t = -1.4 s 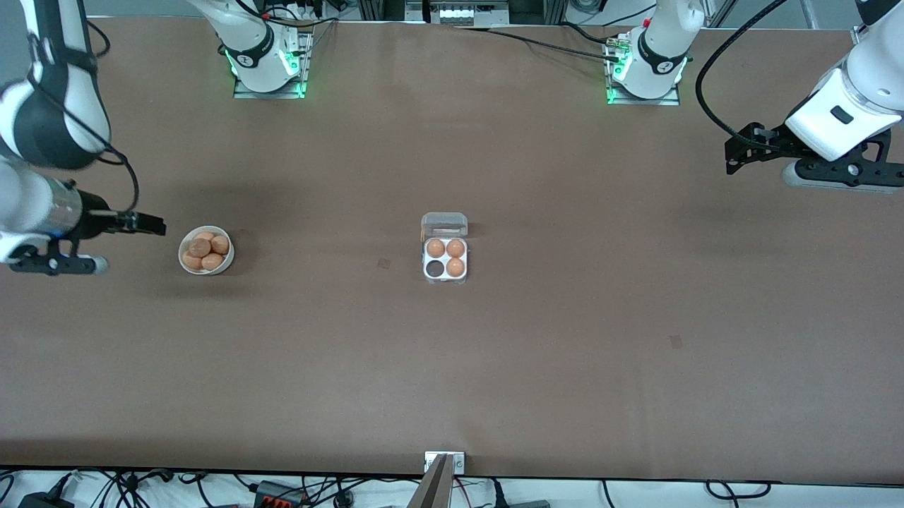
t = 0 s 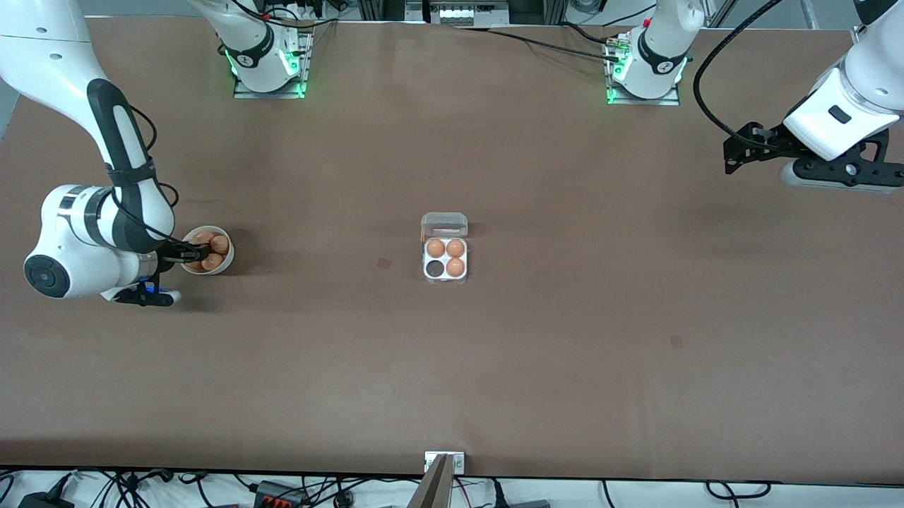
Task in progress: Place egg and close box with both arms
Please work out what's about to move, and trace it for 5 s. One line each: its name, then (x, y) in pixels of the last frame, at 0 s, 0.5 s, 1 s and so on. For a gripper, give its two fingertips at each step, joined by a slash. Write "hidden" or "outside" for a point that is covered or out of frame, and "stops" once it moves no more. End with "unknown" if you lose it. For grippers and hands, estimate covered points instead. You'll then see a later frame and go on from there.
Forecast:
brown egg: (199, 248) (204, 259) (273, 270) (373, 279) hidden hidden (435, 268) stops
robot's left gripper: (728, 169)/(787, 175) (728, 169)/(787, 174) (728, 169)/(787, 174) (728, 169)/(787, 174) (728, 169)/(787, 174) (728, 169)/(787, 174) (728, 169)/(787, 174) (725, 170)/(783, 176) (718, 182)/(774, 187) (727, 191)/(745, 193) (732, 185)/(733, 185)
robot's right gripper: (187, 245)/(205, 247) (176, 256)/(195, 257) (267, 281)/(288, 276) (373, 280)/(393, 276) (424, 267)/(443, 265) (421, 270)/(439, 267) (416, 272)/(443, 269) (345, 286)/(390, 289) (194, 283)/(245, 289) (88, 255)/(141, 264) (32, 222)/(89, 229)

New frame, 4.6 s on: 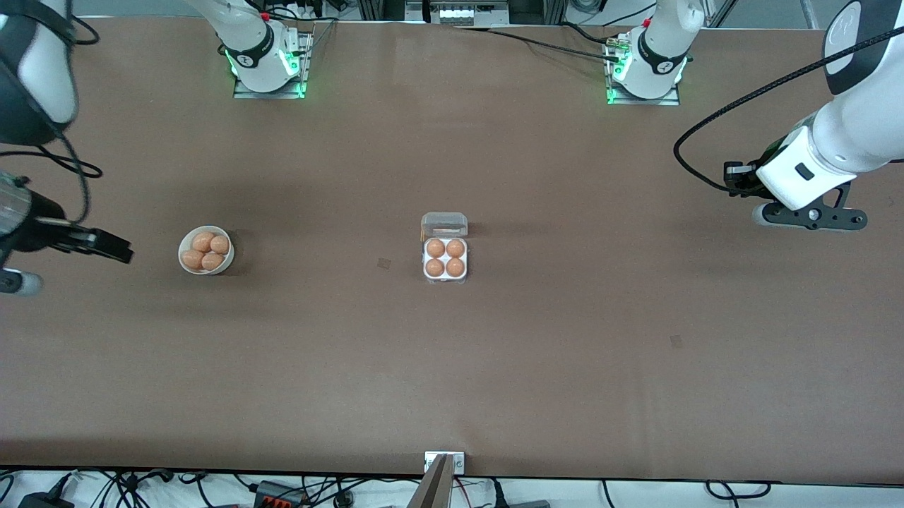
robot's left gripper: (730, 191)/(742, 192) (727, 183)/(727, 183) (625, 183)/(625, 183) (517, 183)/(518, 183) (463, 185)/(463, 185) (451, 198)/(452, 198) (447, 220)/(448, 220) (445, 234)/(446, 234) (491, 225)/(492, 225) (560, 224)/(568, 224) (609, 249)/(652, 255)
robot's right gripper: (74, 247)/(127, 257) (35, 220)/(91, 227) (51, 198)/(106, 202) (48, 196)/(105, 199) (46, 190)/(102, 193) stops

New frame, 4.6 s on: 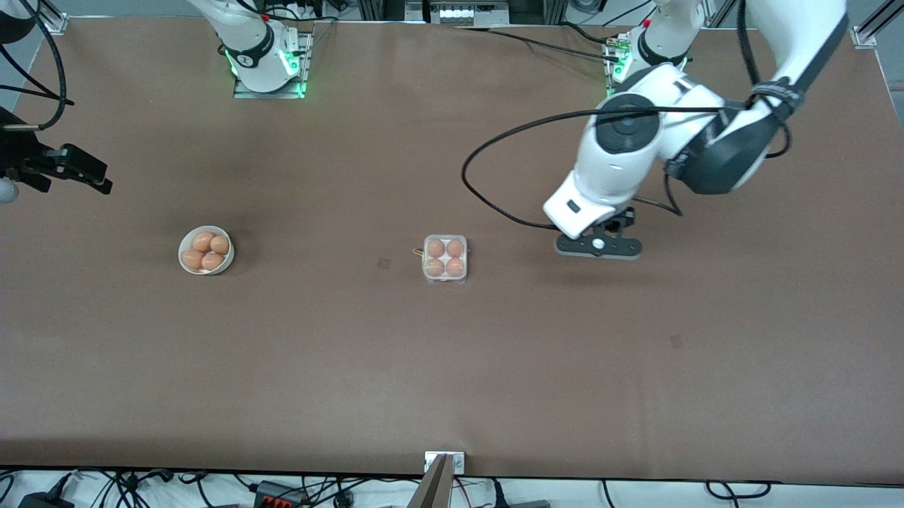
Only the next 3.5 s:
robot's left gripper: (574, 232)/(592, 233) (627, 251)/(679, 260) (699, 249)/(751, 266) (735, 212)/(789, 227) (723, 181)/(778, 187) (734, 182)/(791, 187) stops

